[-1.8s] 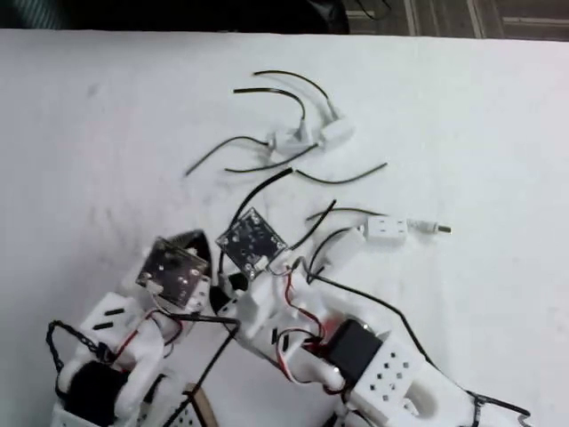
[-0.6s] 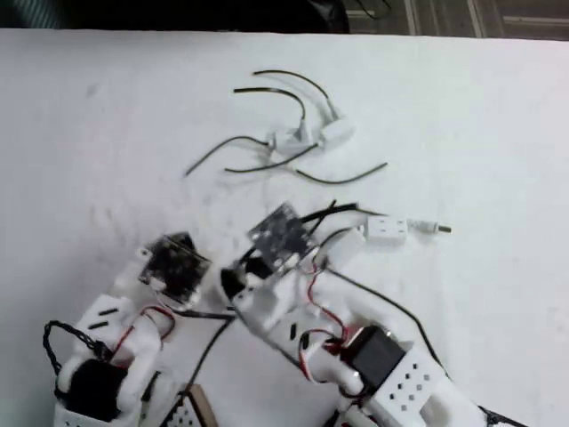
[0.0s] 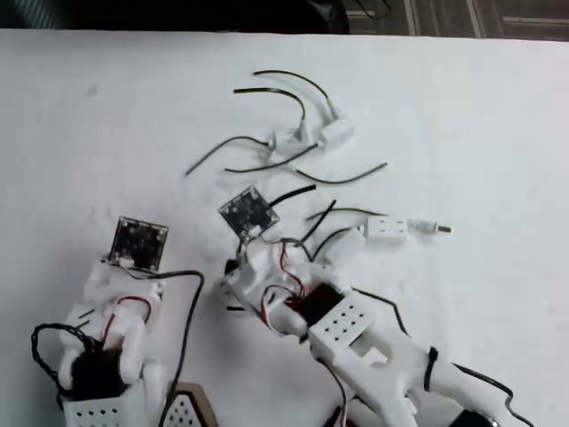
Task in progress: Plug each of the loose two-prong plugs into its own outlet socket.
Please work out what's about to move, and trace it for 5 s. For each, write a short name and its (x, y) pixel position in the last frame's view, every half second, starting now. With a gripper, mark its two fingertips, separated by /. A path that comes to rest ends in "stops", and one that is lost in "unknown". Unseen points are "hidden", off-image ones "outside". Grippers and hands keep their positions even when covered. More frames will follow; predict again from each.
white plug with black cord: (239, 273) (240, 274) (239, 277) (239, 278) (244, 284) (248, 290) (253, 295) (258, 296) (263, 292) (263, 290) (264, 283)
right gripper: (229, 262)/(247, 258) (229, 262)/(248, 259) (229, 264)/(247, 261) (229, 267)/(247, 264) (234, 274)/(252, 272) (239, 281)/(256, 281) (244, 288)/(261, 289) (250, 289)/(267, 293) (255, 286)/(271, 293) (255, 284)/(271, 291) (256, 278)/(273, 286)

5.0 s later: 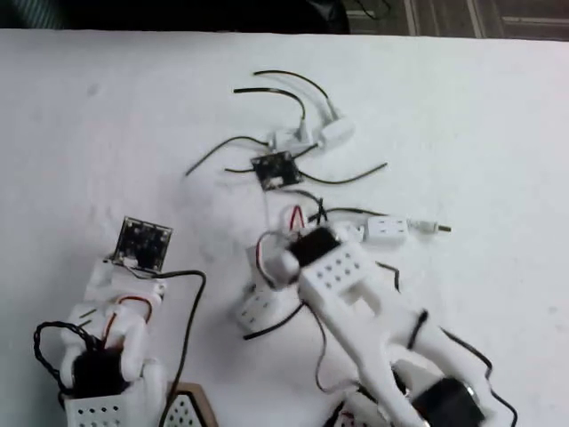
white plug with black cord: (264, 283) (264, 280) (261, 278) (257, 265) (252, 262) (248, 266) (243, 272) (236, 286) (231, 296) (259, 288) (273, 299)
left gripper: (152, 246)/(146, 246) (152, 246)/(146, 246) (152, 246)/(146, 246) (152, 246)/(146, 246) (150, 242)/(144, 242) (147, 236)/(141, 235) (154, 231)/(148, 230) (200, 236)/(194, 235) (224, 240)/(218, 240) (180, 228)/(174, 229) (156, 252)/(149, 251)
right gripper: (256, 278)/(273, 286) (256, 276)/(273, 283) (252, 273)/(270, 280) (248, 262)/(266, 265) (243, 258)/(260, 257) (237, 261)/(253, 253) (231, 266)/(247, 253) (226, 286)/(241, 271) (222, 297)/(237, 283) (248, 284)/(267, 277) (265, 300)/(280, 294)

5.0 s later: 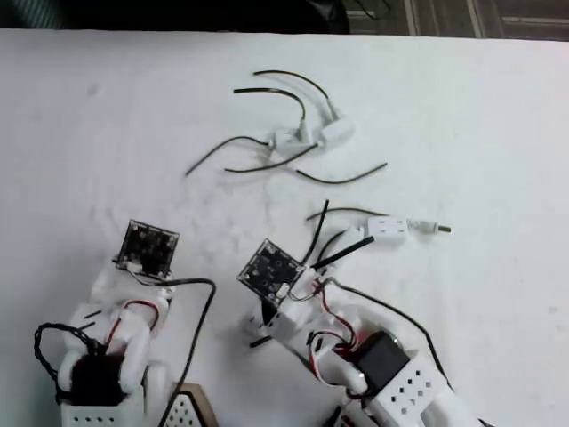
white plug with black cord: (273, 299) (273, 296) (267, 304) (268, 308) (270, 310) (268, 310) (269, 309) (273, 292) (269, 226) (265, 189) (263, 191)
white socket with black cord: (268, 312) (268, 312) (268, 314) (269, 315) (270, 316) (269, 316) (270, 315) (273, 297) (270, 232) (266, 196) (262, 200)
right gripper: (265, 300)/(280, 294) (266, 294)/(282, 296) (259, 302)/(275, 305) (261, 306)/(277, 309) (262, 307)/(278, 311) (260, 306)/(276, 311) (262, 305)/(278, 310) (266, 288)/(283, 293) (265, 224)/(287, 226) (286, 191)/(313, 186) (319, 207)/(350, 196)

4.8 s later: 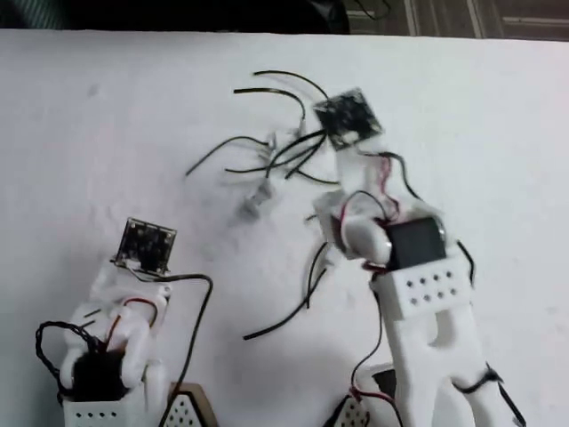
white socket with black cord: (343, 249) (344, 250) (346, 251) (347, 253) (367, 278) (365, 275) (365, 275) (366, 275) (366, 279) (364, 285) (347, 285)
left gripper: (154, 253)/(148, 252) (164, 253)/(158, 251) (175, 253)/(169, 251) (186, 254)/(180, 250) (193, 257)/(187, 253) (234, 271)/(228, 264) (294, 282)/(287, 263) (325, 288)/(320, 268) (329, 289)/(326, 276) (330, 294)/(328, 285) (315, 295)/(313, 289)
right gripper: (317, 199)/(349, 188) (322, 218)/(351, 207) (326, 237)/(354, 227) (331, 255)/(357, 246) (364, 263)/(383, 259) (397, 241)/(413, 240) (412, 235)/(423, 236) (417, 232)/(426, 234) stops

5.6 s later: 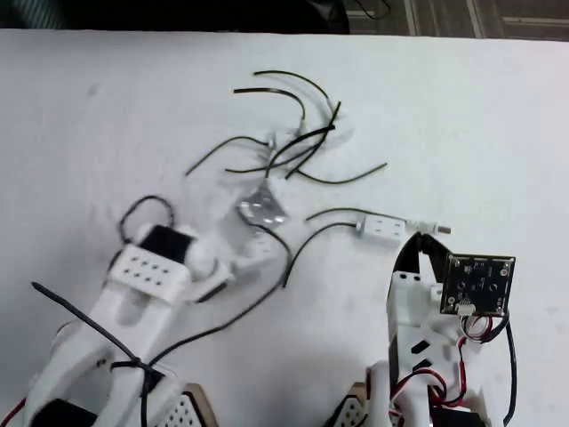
white socket with black cord: (252, 253) (241, 264) (235, 271) stops
white plug with black cord: (427, 227) (427, 227) (427, 227) (427, 227) (427, 227) (427, 227) (426, 223) (422, 203) (381, 216) (315, 251) (271, 277)
left gripper: (220, 275)/(216, 270) (211, 289)/(206, 281) (194, 292)/(186, 280) (166, 282)/(152, 263) (150, 276)/(130, 264) (155, 268)/(129, 256) (161, 258)/(133, 247) (161, 258)/(133, 247) (176, 244)/(145, 235) (202, 220)/(166, 214) (224, 218)/(195, 209)
right gripper: (417, 232)/(426, 234) (410, 239)/(426, 238) (406, 242)/(427, 233) (407, 241)/(428, 218) (412, 241)/(425, 213) (422, 238)/(429, 216) (423, 232)/(429, 215) (419, 213)/(429, 196) (378, 224)/(389, 209) (311, 256)/(324, 243) (266, 282)/(280, 269)

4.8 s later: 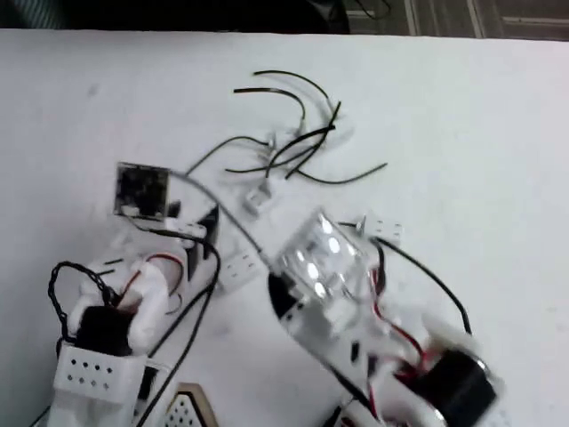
white plug with black cord: (276, 272) (264, 282) (251, 281) (250, 282) (248, 291) (248, 286) (242, 270) (244, 262) stops
left gripper: (217, 206)/(178, 201) (233, 231)/(214, 220) (238, 239)/(224, 231) (243, 250)/(236, 243) (227, 250)/(215, 241) (145, 215)/(125, 213) (96, 231)/(78, 232) (108, 239)/(88, 240) stops
right gripper: (270, 275)/(285, 263) (258, 288)/(272, 274) (244, 282)/(259, 271) (244, 284)/(258, 272) (242, 290)/(257, 280) (241, 286)/(256, 277) (236, 267)/(251, 260) (240, 265)/(252, 255) stops

